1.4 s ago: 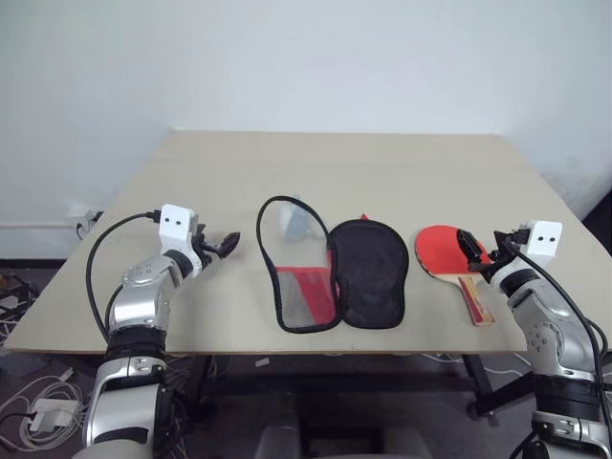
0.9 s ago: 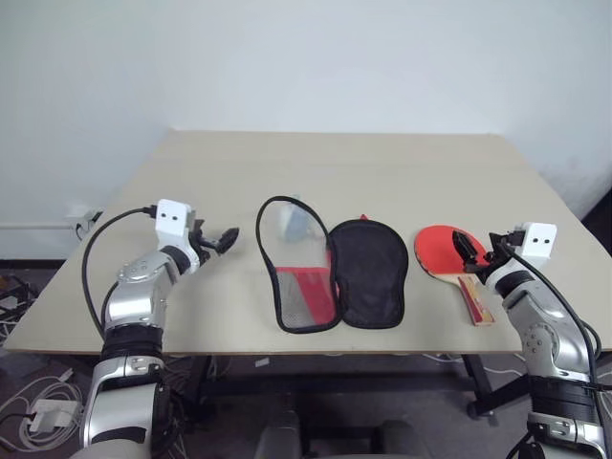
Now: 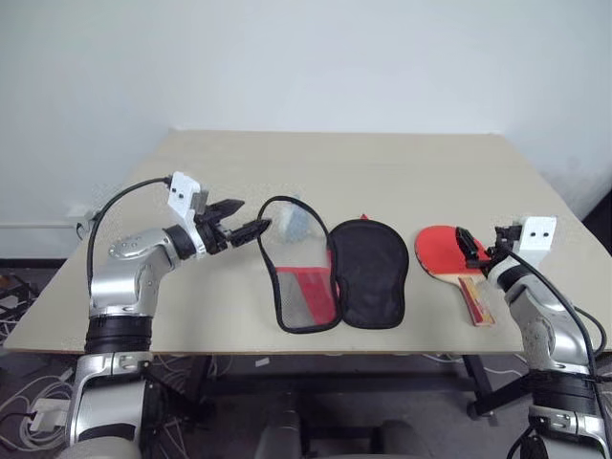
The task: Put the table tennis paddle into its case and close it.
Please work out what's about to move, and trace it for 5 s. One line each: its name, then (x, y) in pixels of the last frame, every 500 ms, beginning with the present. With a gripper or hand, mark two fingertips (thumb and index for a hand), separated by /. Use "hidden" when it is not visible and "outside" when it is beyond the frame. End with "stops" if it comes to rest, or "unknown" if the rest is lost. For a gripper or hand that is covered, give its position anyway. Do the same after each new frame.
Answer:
red table tennis paddle: (456, 265) (456, 265) (456, 265) (456, 265) (455, 263) (448, 241) (386, 234) (381, 243) (379, 244) (372, 251) (372, 256)
left gripper: (272, 221)/(245, 202) (289, 229)/(265, 207) (306, 237)/(285, 213) (318, 243)/(298, 218) (319, 243)/(299, 219) (296, 227)/(274, 206) (265, 230)/(240, 213) (270, 243)/(246, 229) (265, 234)/(243, 223) (258, 243)/(236, 229) (263, 246)/(240, 231)
right gripper: (457, 228)/(496, 228) (455, 249)/(492, 248) (453, 271)/(487, 268) (449, 285)/(482, 280) (454, 286)/(476, 280) (447, 268)/(465, 262) (386, 258)/(402, 253) (381, 264)/(396, 257) (379, 266)/(394, 259) (370, 274)/(386, 267) (369, 280)/(386, 273)

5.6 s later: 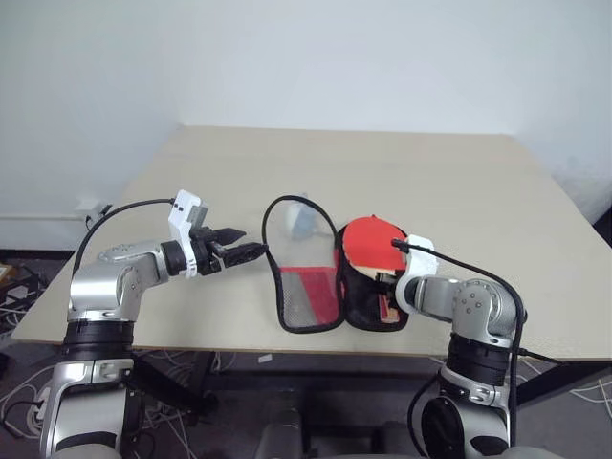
red and black paddle case: (338, 268) (338, 266) (334, 268) (334, 266) (337, 265) (353, 261) (360, 266) (367, 271) (369, 271) (369, 271) (377, 271)
left gripper: (269, 248)/(246, 233) (271, 250)/(249, 236) (262, 242)/(239, 229) (253, 227)/(231, 213) (264, 261)/(245, 243) (326, 258)/(311, 241) (341, 269)/(328, 257) (356, 280)/(345, 273) (352, 275)/(343, 274) (341, 272)/(335, 276) (362, 276)/(354, 277)
right gripper: (373, 285)/(390, 277) (372, 256)/(398, 252) (394, 183)/(427, 182) (405, 166)/(441, 170) (414, 158)/(453, 165) (422, 150)/(469, 162) (410, 168)/(450, 174) (398, 186)/(431, 186) (410, 210)/(443, 200) (415, 223)/(447, 210) (417, 222)/(450, 212)

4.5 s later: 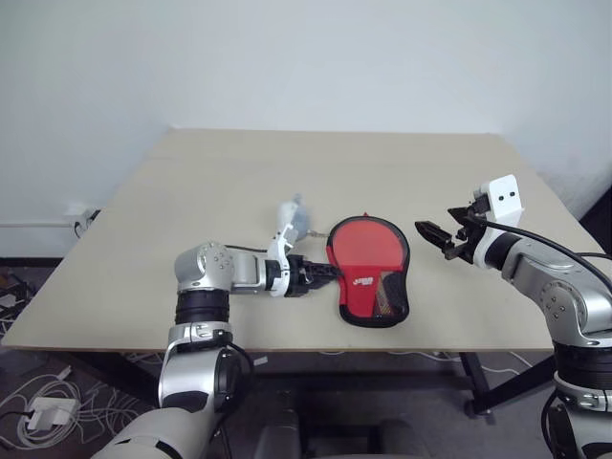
red table tennis paddle: (371, 260) (377, 260) (384, 261) (389, 265) (395, 276) (411, 300) stops
red and black paddle case: (369, 271) (377, 271) (385, 271) (391, 275) (397, 285) (417, 313) (411, 313) stops
blue and white plush keychain: (295, 219) (299, 220) (304, 221) (309, 223) (317, 229) (329, 248) (335, 246) (332, 246) (334, 247) (338, 249) (342, 252)
left gripper: (341, 272)/(335, 276) (362, 276)/(354, 277) (383, 281)/(373, 278) (387, 290)/(380, 286) (390, 305)/(382, 301) (414, 343)/(406, 336) (406, 334)/(399, 327) (372, 288)/(362, 282) (343, 239)/(333, 234) (346, 241)/(331, 234) (351, 254)/(330, 241)
right gripper: (415, 223)/(447, 210) (417, 222)/(450, 212) (418, 222)/(452, 213) (418, 220)/(452, 212) (416, 215)/(450, 208) (417, 214)/(452, 207) (418, 216)/(453, 205) (401, 234)/(430, 222) (384, 251)/(402, 245) (386, 258)/(402, 252) (387, 267)/(404, 262)

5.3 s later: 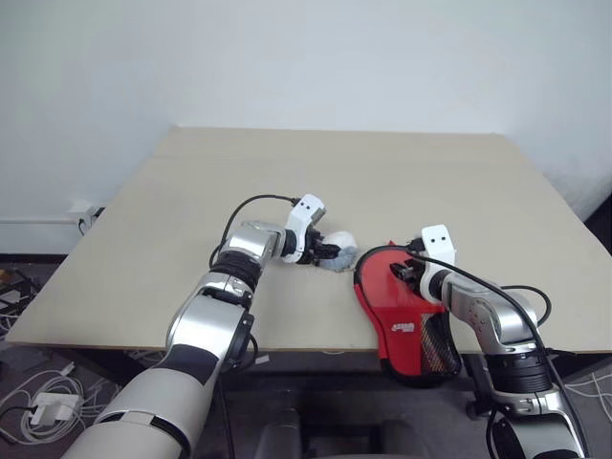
blue and white plush keychain: (338, 251) (332, 240) (332, 234) (331, 235) (329, 235) (332, 239) (335, 244) (339, 243) (353, 224) (363, 214) (376, 211)
left gripper: (340, 251)/(325, 238) (335, 238)/(320, 227) (340, 219)/(324, 208) (349, 217)/(329, 203) (357, 216)/(334, 198) (347, 230)/(323, 211) (346, 245)/(325, 226) (345, 246)/(330, 229) (357, 229)/(344, 214) (368, 219)/(354, 207) (381, 218)/(366, 204)
right gripper: (390, 266)/(405, 261) (385, 273)/(401, 268) (384, 277)/(400, 272) (381, 281)/(396, 275) (377, 285)/(393, 279) (378, 281)/(392, 276) (379, 276)/(393, 271) (381, 274)/(394, 269) (379, 278)/(392, 273) (380, 286)/(394, 280) (381, 289)/(394, 283)
hand on the left: outside outside outside outside outside outside outside outside outside (2, 149)/(17, 155) (9, 169)/(27, 176)

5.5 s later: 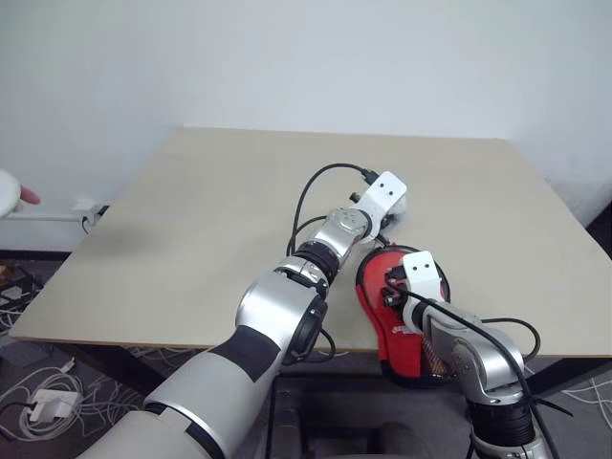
blue and white plush keychain: (390, 208) (399, 225) (400, 240) (402, 249) (404, 247) (407, 245) (407, 246) (407, 247) (420, 248) (455, 255) (493, 265)
left gripper: (394, 219)/(379, 202) (403, 231)/(392, 213) (405, 242)/(397, 223) (387, 231)/(378, 207) (363, 251)/(357, 229) (366, 276)/(362, 253) (383, 282)/(379, 261) (400, 288)/(395, 268) (408, 291)/(401, 270) (411, 291)/(399, 269) (415, 292)/(400, 269)
right gripper: (382, 291)/(395, 284) (378, 288)/(391, 278) (372, 284)/(386, 271) (378, 275)/(395, 263) (385, 260)/(409, 251) (390, 253)/(417, 243) (393, 254)/(416, 241) (396, 256)/(415, 239) (411, 258)/(424, 238) (444, 265)/(454, 241) (486, 278)/(494, 251)

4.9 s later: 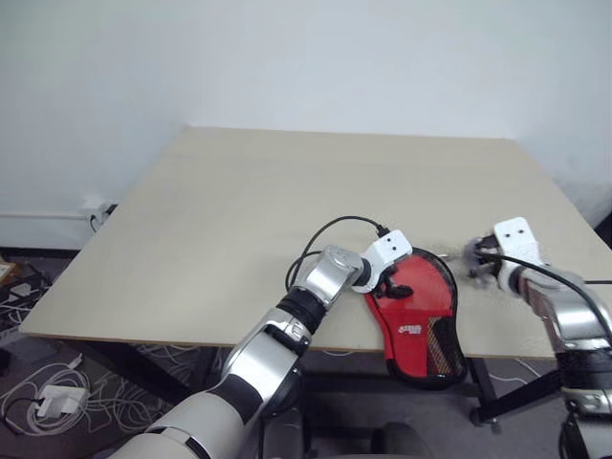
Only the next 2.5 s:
blue and white plush keychain: (483, 260) (504, 316) (517, 381) (517, 408) (485, 409) (445, 403)
left gripper: (413, 292)/(398, 269) (414, 291)/(399, 269) (413, 290)/(397, 269) (412, 288)/(395, 267) (400, 280)/(384, 261) (349, 261)/(335, 241)
right gripper: (471, 271)/(478, 244) (500, 328)/(509, 301) (519, 391)/(526, 363) (525, 428)/(531, 390) (504, 377)/(516, 337) (461, 329)/(477, 296)

